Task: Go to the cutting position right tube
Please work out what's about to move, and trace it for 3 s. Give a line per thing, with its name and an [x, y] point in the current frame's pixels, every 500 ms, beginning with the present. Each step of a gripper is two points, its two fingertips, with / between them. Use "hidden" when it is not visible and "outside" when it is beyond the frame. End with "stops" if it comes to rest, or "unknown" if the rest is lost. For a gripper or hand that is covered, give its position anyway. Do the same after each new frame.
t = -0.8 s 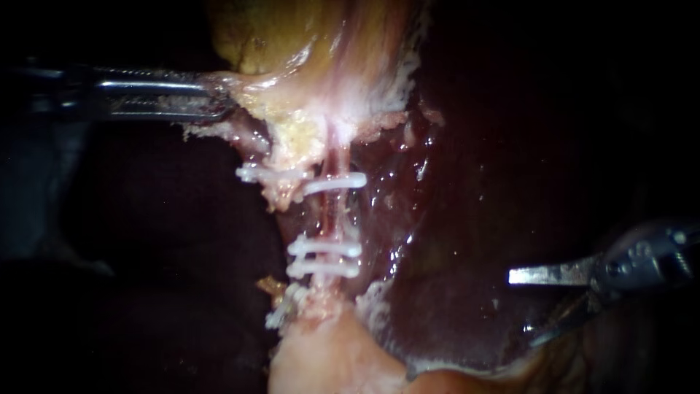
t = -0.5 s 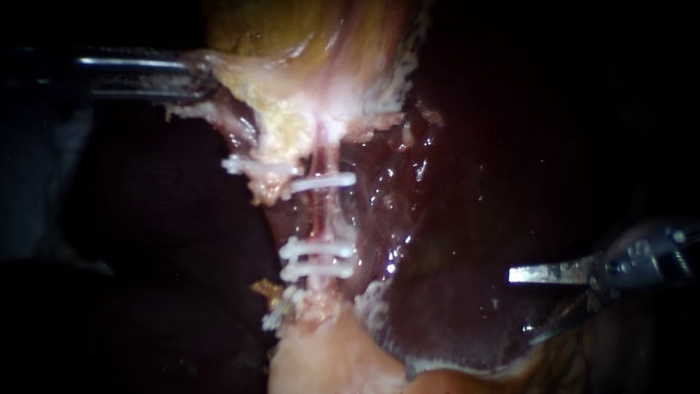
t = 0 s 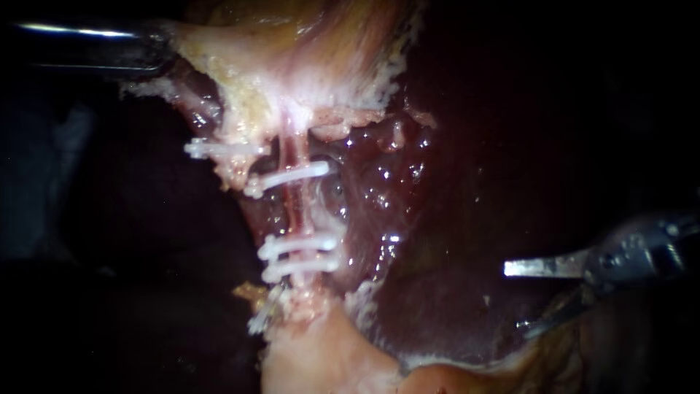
right gripper: [505, 268]/[521, 340] [415, 221]/[423, 285] [335, 187]/[332, 244] [301, 201]/[279, 257] [261, 205]/[254, 255] [214, 208]/[220, 260] [201, 213]/[206, 267]

